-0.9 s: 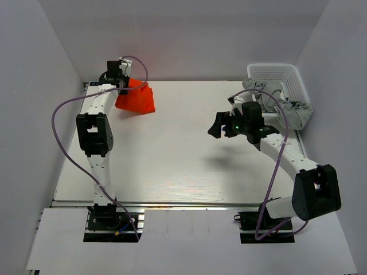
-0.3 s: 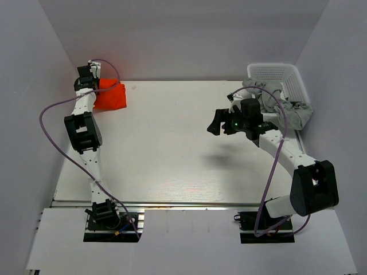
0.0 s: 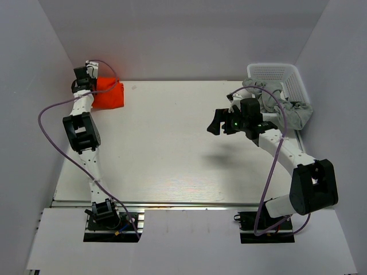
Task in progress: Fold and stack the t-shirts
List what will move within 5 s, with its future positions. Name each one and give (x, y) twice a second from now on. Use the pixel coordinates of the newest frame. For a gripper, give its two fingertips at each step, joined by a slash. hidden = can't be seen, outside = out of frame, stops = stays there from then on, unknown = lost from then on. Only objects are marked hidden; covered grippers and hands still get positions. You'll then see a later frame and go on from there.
robot's left gripper: (89, 90)/(89, 90) (76, 80)/(92, 82) (104, 91)/(108, 91) (109, 89)/(110, 89) (116, 96)/(116, 96) (119, 100)/(119, 100) (107, 82)/(116, 76) (98, 70)/(111, 67) (103, 76)/(115, 73) (112, 87)/(118, 82) (105, 92)/(111, 86)

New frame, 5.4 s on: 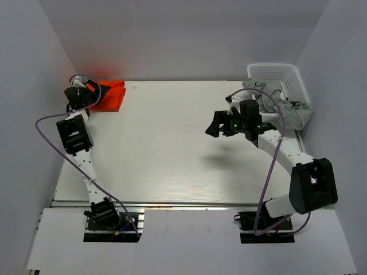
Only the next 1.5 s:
robot's left gripper: (105, 95)/(110, 88) (104, 95)/(110, 87) (90, 63)/(100, 57) (120, 124)/(136, 120)
robot's right gripper: (206, 131)/(219, 129) (206, 131)/(218, 129) (209, 134)/(222, 131) (217, 141)/(231, 140)

